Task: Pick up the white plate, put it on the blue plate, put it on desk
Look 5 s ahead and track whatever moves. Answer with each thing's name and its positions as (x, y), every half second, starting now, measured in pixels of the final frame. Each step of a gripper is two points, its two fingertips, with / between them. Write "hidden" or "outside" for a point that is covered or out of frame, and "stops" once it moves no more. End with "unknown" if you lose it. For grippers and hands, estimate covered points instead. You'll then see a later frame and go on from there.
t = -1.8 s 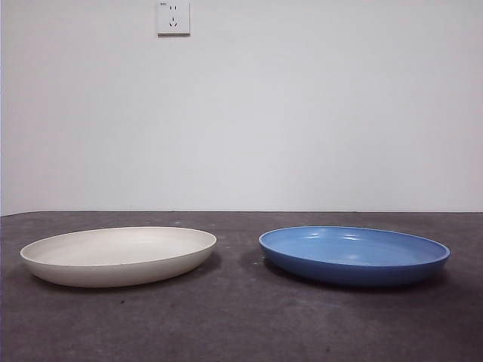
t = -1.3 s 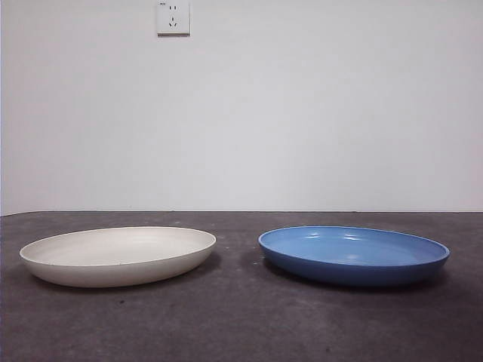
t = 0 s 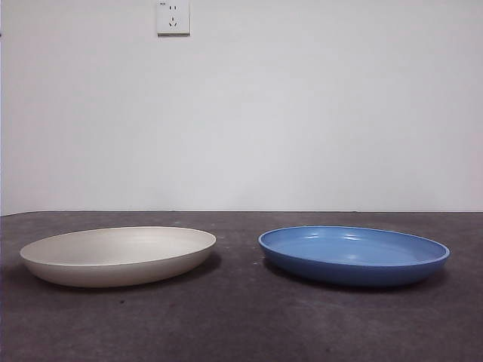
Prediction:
white plate: (118, 256) (118, 256) (118, 256) (118, 256) (118, 256) (118, 256) (118, 256) (118, 256) (118, 256) (126, 233) (172, 160)
left gripper: outside outside outside outside (6, 126)/(71, 110) (18, 203)/(84, 199) (8, 235)/(74, 229) (15, 245)/(62, 242) (29, 249)/(48, 252) (48, 222)/(56, 225) (95, 149)/(102, 152)

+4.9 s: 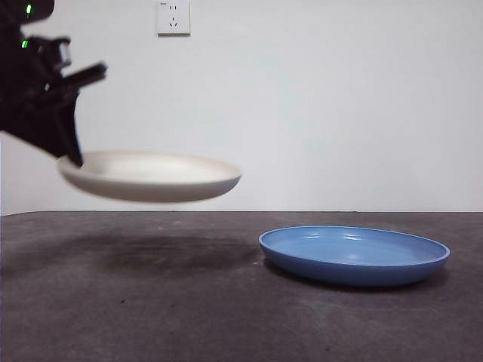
white plate: (149, 176) (232, 142) (307, 169) (341, 215) (352, 236) (352, 242) stops
left gripper: (72, 163)/(80, 166) (152, 135)/(159, 136) (222, 160)/(229, 161) (253, 202)/(259, 204) (261, 225)/(267, 225) (262, 219)/(287, 212) (251, 219)/(290, 207) (227, 116)/(265, 99) (156, 41)/(195, 17) (89, 15)/(125, 0) outside

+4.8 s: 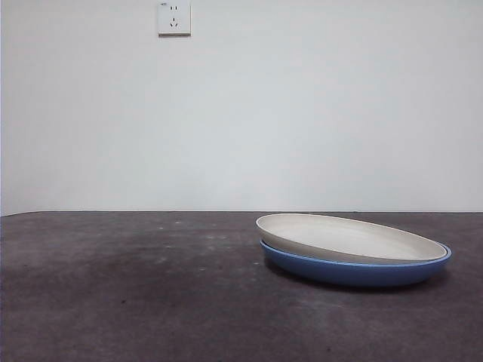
white plate: (351, 243) (351, 243) (351, 243) (351, 243) (351, 243) (351, 243) (350, 243) (344, 211) (315, 184) (260, 183) (235, 219)
blue plate: (355, 256) (355, 256) (355, 256) (355, 256) (355, 256) (355, 256) (355, 257) (349, 221) (320, 194) (266, 194) (239, 230)
right gripper: outside (476, 39)/(481, 53) (434, 137)/(481, 152) (412, 211)/(468, 223) (410, 245)/(452, 253) (423, 251)/(438, 252) (426, 249)/(436, 250) (417, 202)/(427, 201) (388, 167)/(398, 167) (338, 173)/(347, 173) (314, 211)/(322, 211)

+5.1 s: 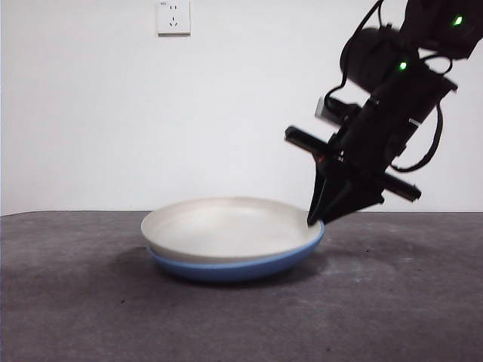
right gripper: (310, 225)/(318, 225) (309, 235)/(321, 238) (298, 217)/(333, 231) (319, 145)/(356, 161) (364, 36)/(399, 73) (405, 2)/(436, 17) (408, 0)/(438, 14) outside outside outside outside

